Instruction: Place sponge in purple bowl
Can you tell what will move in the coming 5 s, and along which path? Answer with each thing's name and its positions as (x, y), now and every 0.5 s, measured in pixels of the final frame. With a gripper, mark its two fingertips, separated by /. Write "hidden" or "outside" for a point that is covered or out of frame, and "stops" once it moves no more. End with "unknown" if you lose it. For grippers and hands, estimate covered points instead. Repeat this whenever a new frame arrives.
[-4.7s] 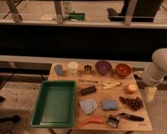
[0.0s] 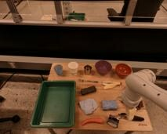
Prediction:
blue sponge: (110, 105) (110, 105) (110, 105) (110, 105) (110, 105) (110, 105) (110, 104) (110, 103) (110, 102) (110, 100) (111, 99)
robot's right gripper: (131, 120)/(118, 100) (127, 121)/(115, 101) (124, 121)/(113, 103) (121, 120)/(110, 102) (111, 115)/(100, 98) (112, 109)/(102, 93) (113, 110)/(103, 94) (111, 111)/(101, 96) (110, 107)/(106, 98) (110, 102)/(109, 101) (110, 99)/(110, 97)

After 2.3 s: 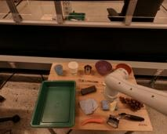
blue sponge: (110, 105) (110, 105) (110, 104) (110, 102) (110, 101) (111, 99) (111, 98) (112, 96) (113, 94) (115, 92) (116, 89)
robot's right gripper: (112, 111)/(101, 95) (114, 110)/(104, 94) (111, 110)/(102, 95) (110, 109)/(104, 97) (110, 103)/(109, 100) (110, 100)/(109, 99) (111, 97)/(110, 95) (110, 93)/(110, 92) (111, 90)/(111, 89) (111, 88)/(111, 87) (112, 86)/(111, 85)

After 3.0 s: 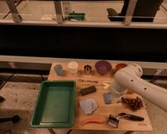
blue sponge: (111, 98) (112, 96) (113, 94) (115, 92) (116, 89) (117, 87) (118, 85) (119, 83) (121, 81) (122, 79) (123, 77)
robot's right gripper: (111, 97)/(110, 95) (110, 93)/(110, 92) (111, 90)/(111, 89) (111, 88)/(111, 87) (112, 86)/(111, 85) (112, 84)/(112, 83) (114, 83)/(113, 82) (115, 82)/(115, 81) (118, 81)/(117, 80) (121, 79)/(120, 78) (123, 77)/(123, 76)

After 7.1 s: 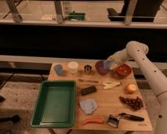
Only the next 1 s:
blue sponge: (110, 65) (105, 65) (103, 67)
robot's right gripper: (109, 65)/(109, 64) (104, 65)/(104, 64) (101, 66)/(101, 65)

